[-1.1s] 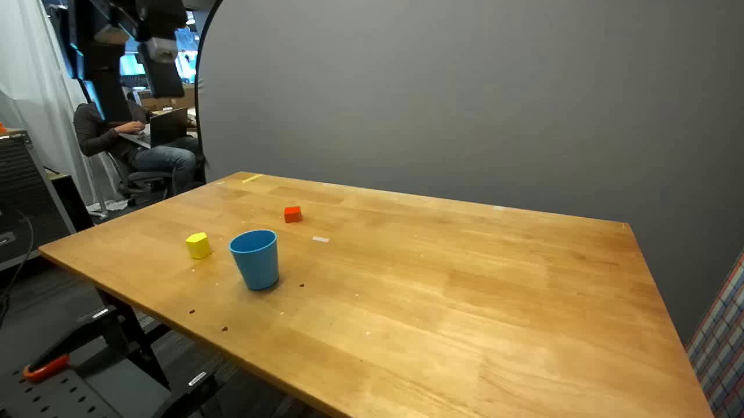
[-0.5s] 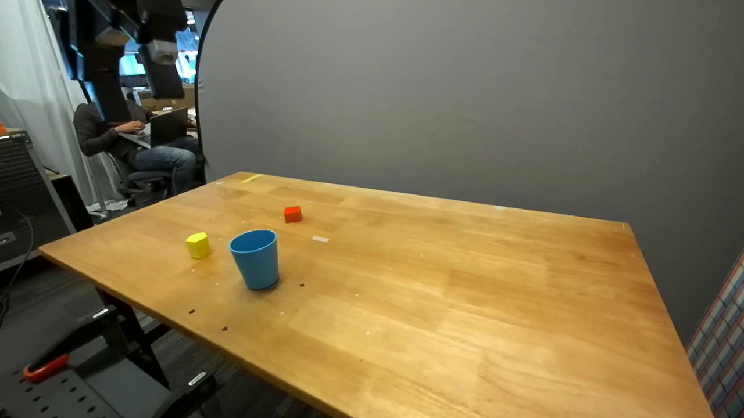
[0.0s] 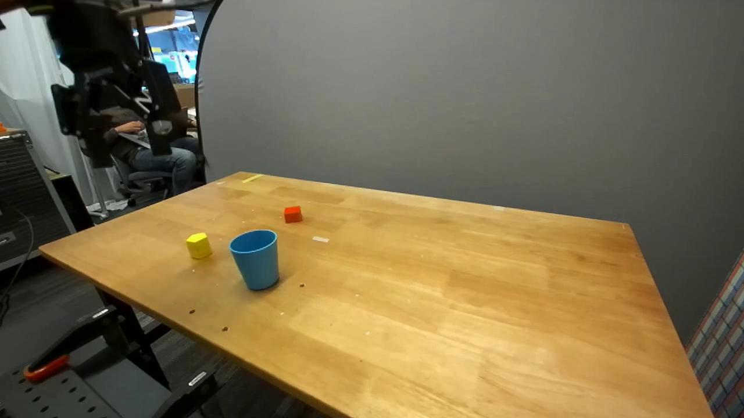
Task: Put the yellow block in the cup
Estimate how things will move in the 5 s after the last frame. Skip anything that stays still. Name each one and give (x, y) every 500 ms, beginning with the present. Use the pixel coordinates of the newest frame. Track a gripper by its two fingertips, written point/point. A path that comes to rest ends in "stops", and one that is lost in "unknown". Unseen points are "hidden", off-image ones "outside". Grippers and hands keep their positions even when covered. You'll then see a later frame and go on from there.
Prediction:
yellow block: (199, 245) (199, 245) (199, 245) (199, 245) (199, 245) (195, 245) (216, 222) (243, 211) (270, 208) (268, 224) (261, 243)
gripper: (163, 153)/(108, 166) (175, 202)/(119, 213) (216, 228)/(168, 235) (225, 240)/(181, 239) (211, 244)/(167, 239) (209, 256)/(186, 255) (228, 234)/(208, 236) (268, 200)/(250, 203) (288, 215)/(274, 217) (280, 222)/(266, 223) (268, 232)/(256, 231)

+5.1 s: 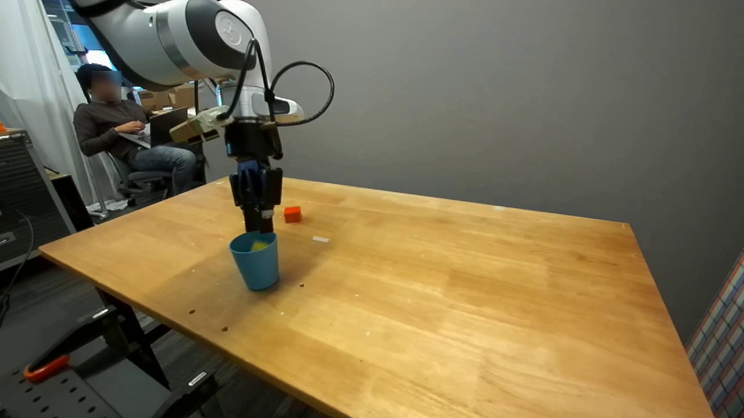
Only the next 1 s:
gripper: (267, 232)/(254, 231) (271, 222)/(246, 220) (267, 182)/(238, 186)

